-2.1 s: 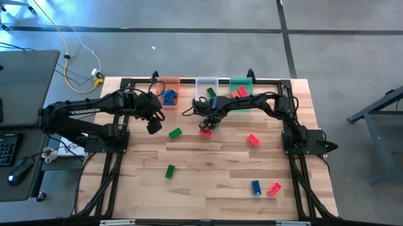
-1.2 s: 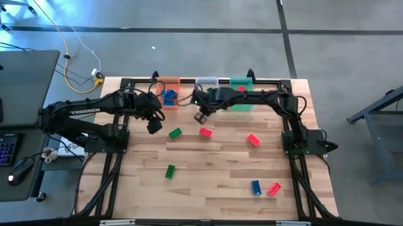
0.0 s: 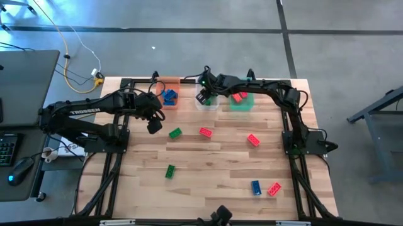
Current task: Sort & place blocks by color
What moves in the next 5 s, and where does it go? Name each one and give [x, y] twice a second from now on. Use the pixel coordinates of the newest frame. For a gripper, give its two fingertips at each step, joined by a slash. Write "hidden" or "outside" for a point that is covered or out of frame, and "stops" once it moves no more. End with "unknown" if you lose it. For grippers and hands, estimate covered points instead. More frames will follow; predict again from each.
robot's left gripper: [157, 111]/[160, 119] [157, 112]/[160, 120] [155, 123]/[159, 131] [160, 130]/[162, 139] [164, 134]/[165, 143] stops
robot's right gripper: [204, 92]/[208, 87] [201, 94]/[207, 88] [206, 105]/[210, 98] [214, 116]/[218, 108] [227, 127]/[229, 119] [241, 133]/[245, 125] [248, 136]/[254, 129] [250, 136]/[257, 132] [250, 141]/[258, 136] [249, 143]/[256, 138] [250, 143]/[253, 141]

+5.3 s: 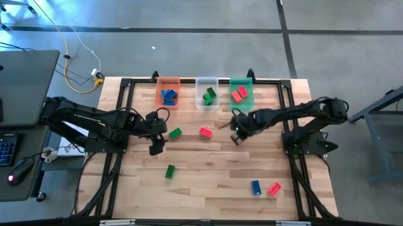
green block: [175, 133] [175, 133] [175, 133] [175, 133] [175, 133] [175, 133] [175, 133] [175, 133] [175, 133] [176, 132] [183, 124]
robot's left gripper: [167, 131]/[168, 140] [167, 129]/[168, 139] [170, 128]/[172, 138] [171, 127]/[173, 136] [171, 128]/[174, 136] [171, 123]/[175, 131] [173, 124]/[177, 131] [172, 128]/[175, 135] [170, 130]/[173, 137] [172, 132]/[173, 135] [180, 125]/[182, 129]
robot's right gripper: [241, 135]/[244, 132] [232, 96]/[235, 94] [238, 94]/[242, 92] [237, 96]/[244, 92] [236, 95]/[244, 91] [236, 92]/[244, 88] [235, 92]/[244, 88] [235, 92]/[244, 88] [235, 92]/[244, 88] [233, 95]/[241, 90] [225, 107]/[232, 101]

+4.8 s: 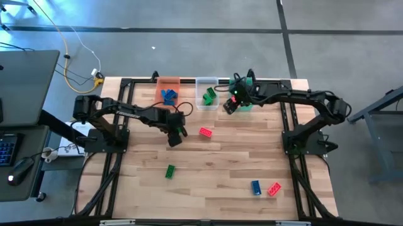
green block: [178, 131] [192, 114] [198, 96] [201, 88] [206, 87] [204, 97] stops
robot's left gripper: [175, 129]/[176, 133] [189, 114]/[191, 117] [196, 96]/[198, 99] [200, 87]/[202, 92] [204, 86]/[206, 91] [202, 86]/[205, 93] [200, 88]/[202, 96] [195, 99]/[197, 108] [195, 103]/[196, 112] [195, 106]/[196, 115] [192, 118]/[193, 127]
robot's right gripper: [228, 102]/[236, 97] [222, 111]/[229, 105] [222, 109]/[231, 104] [222, 109]/[231, 104] [221, 111]/[230, 106] [220, 120]/[228, 114] [224, 146]/[232, 141] [234, 163]/[244, 159] [242, 175]/[252, 173] [251, 185]/[262, 183] [252, 186]/[263, 184]

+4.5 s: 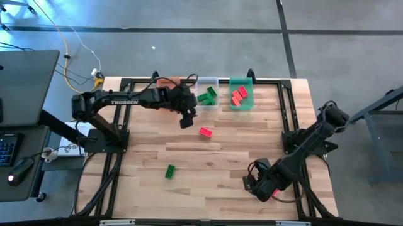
blue block: hidden hidden hidden hidden hidden [233, 161] [224, 153] [215, 147] [216, 143] [215, 142] [212, 140]
robot's left gripper: [195, 106]/[196, 115] [192, 118]/[193, 127] [193, 120]/[193, 130] [193, 120]/[193, 129] [193, 120]/[193, 130] [204, 128]/[202, 137] [215, 136]/[211, 146] [217, 139]/[213, 149] stops
robot's right gripper: [251, 185]/[262, 183] [252, 186]/[263, 184] [251, 193]/[262, 190] [255, 191]/[260, 190] [246, 184]/[250, 183] [232, 165]/[235, 163] [222, 155]/[225, 151] [213, 151]/[216, 146] [214, 147]/[216, 143] [212, 147]/[215, 142] [210, 145]/[212, 140]

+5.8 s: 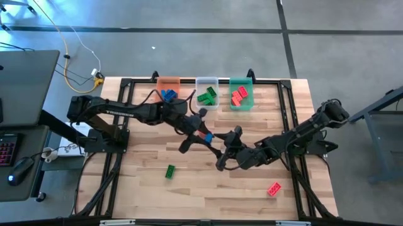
blue block: [208, 138] [191, 116] [174, 93] [169, 82] [169, 84] [168, 86] [167, 88] hidden [167, 89] stops
robot's left gripper: [214, 138]/[212, 143] [192, 117]/[191, 121] [176, 90]/[177, 94] [168, 79]/[170, 83] [166, 80]/[169, 85] [164, 78]/[169, 84] [166, 84]/[170, 91] [169, 103]/[171, 111] [164, 115]/[166, 123] [164, 121]/[167, 130] [165, 129]/[167, 137]
robot's right gripper: [207, 145]/[213, 135] [206, 141]/[213, 130] [204, 132]/[211, 122] [203, 130]/[210, 121] [203, 130]/[210, 121] [200, 128]/[206, 119] [198, 127]/[204, 118] [201, 133]/[205, 124] [202, 135]/[206, 126] [204, 137]/[208, 128] [206, 138]/[207, 134]

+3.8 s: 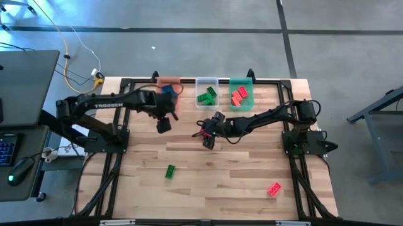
red block: [205, 132] [205, 133] [204, 133] [205, 132] [209, 120] [221, 102] hidden [242, 97] [245, 100] stops
robot's left gripper: [165, 113]/[168, 120] [164, 119]/[166, 127] [165, 126]/[167, 134] [165, 132]/[167, 140] [165, 135]/[167, 143] [165, 135]/[167, 144] [165, 135]/[167, 144] [165, 135]/[167, 144] [163, 140]/[166, 148] [161, 143]/[166, 150] [159, 153]/[166, 157]
robot's right gripper: [202, 134]/[206, 125] [203, 135]/[207, 126] [205, 138]/[208, 130] [206, 138]/[207, 135] [210, 125]/[212, 121] [222, 106]/[225, 102] [234, 97]/[238, 94] [240, 97]/[244, 95] [239, 100]/[245, 97] [239, 96]/[248, 92] [240, 94]/[249, 89]

